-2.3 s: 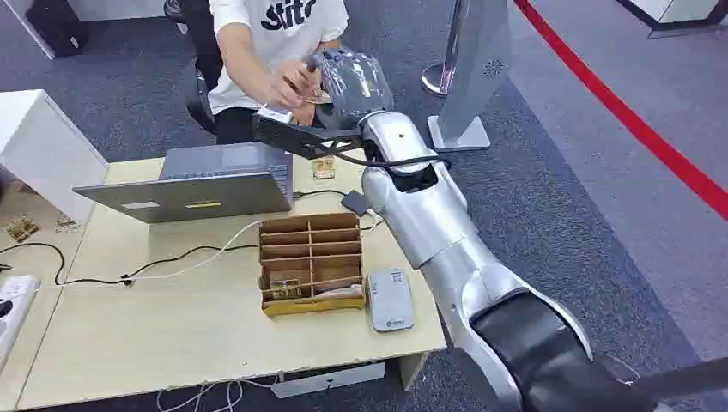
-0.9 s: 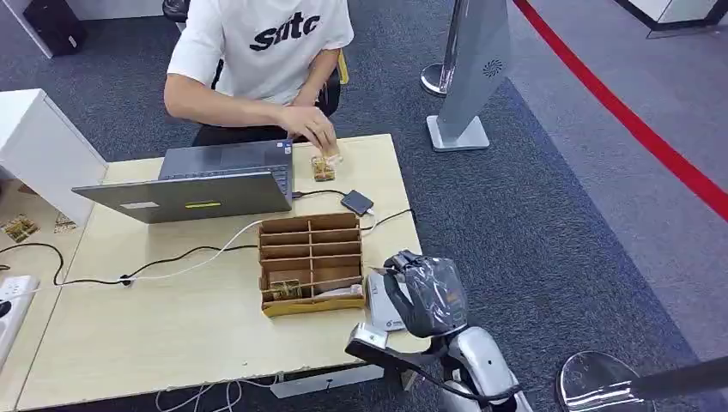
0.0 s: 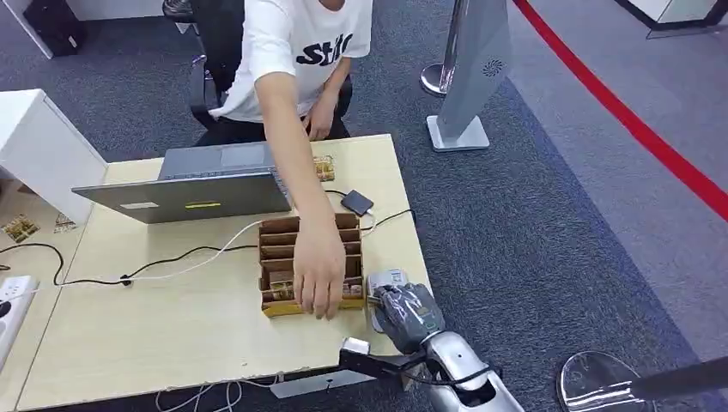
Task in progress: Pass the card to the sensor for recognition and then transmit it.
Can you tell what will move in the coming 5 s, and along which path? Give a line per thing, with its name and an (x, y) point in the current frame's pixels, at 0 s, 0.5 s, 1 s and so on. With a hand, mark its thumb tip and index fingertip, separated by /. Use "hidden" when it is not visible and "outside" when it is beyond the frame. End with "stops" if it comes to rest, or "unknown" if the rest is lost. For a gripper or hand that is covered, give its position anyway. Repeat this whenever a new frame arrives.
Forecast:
gold patterned card: (284, 290) hidden hidden (183, 128) (191, 139) (256, 150) (322, 162) hidden hidden hidden hidden
robot hand: (377, 310)/(374, 295) (390, 299)/(389, 283) (281, 208)/(271, 185) (192, 137)/(175, 108) (192, 160)/(169, 126) (207, 234)/(160, 181) (222, 308)/(151, 237) (254, 323)/(202, 252) (286, 338)/(253, 268) (308, 332)/(287, 262) (317, 321)/(300, 252)
human hand on the left: (298, 303)/(307, 313) (266, 312)/(273, 327) (245, 197)/(236, 203) (220, 110)/(200, 110) (199, 133)/(184, 133) (253, 139)/(252, 138) (307, 146)/(320, 143) (307, 131)/(317, 136) (306, 117)/(314, 128) (287, 102)/(290, 118) (276, 102)/(276, 122)
human hand on the right: (305, 125)/(311, 139) (305, 126)/(313, 140) (305, 124)/(312, 138) (304, 124)/(310, 137) (302, 128)/(310, 139) (305, 122)/(311, 136) (308, 117)/(313, 133) (307, 114)/(307, 132) (305, 112)/(301, 131) (286, 102)/(284, 121) (275, 104)/(277, 122)

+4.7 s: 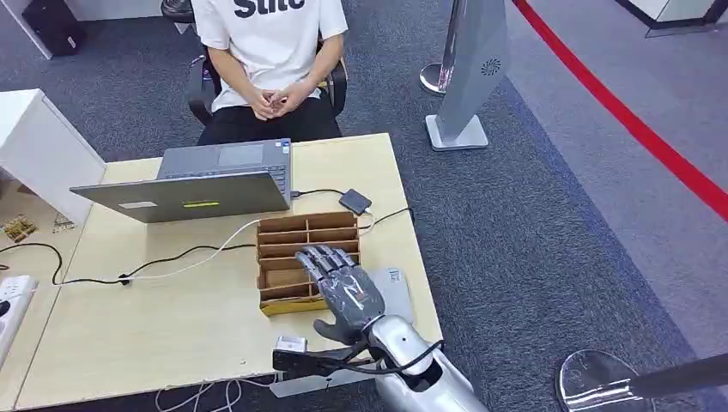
robot hand: (314, 324)/(297, 254) (320, 319)/(303, 250) (316, 323)/(299, 255) (318, 321)/(303, 255) (322, 310)/(309, 257) (325, 298)/(316, 260) (328, 287)/(323, 262) (289, 221)/(280, 198) (250, 154)/(237, 133) (230, 154)/(216, 126) (239, 203)/(200, 110)
human hand on the left: (274, 96)/(274, 114) (276, 107)/(276, 127) (278, 105)/(279, 126) (278, 106)/(279, 127) (279, 106)/(280, 124) (281, 107)/(281, 121) (283, 107)/(282, 117) (273, 111)/(265, 119) (264, 115)/(247, 120) (241, 123)/(223, 117) (362, 108)/(366, 122)
human hand on the right: (273, 97)/(275, 115) (276, 108)/(279, 127) (279, 106)/(280, 127) (280, 107)/(281, 129) (291, 120)/(292, 137) (302, 132)/(304, 145) (313, 145)/(315, 153) (324, 127)/(325, 138) (336, 110)/(336, 124) (344, 112)/(338, 126) (359, 106)/(364, 121)

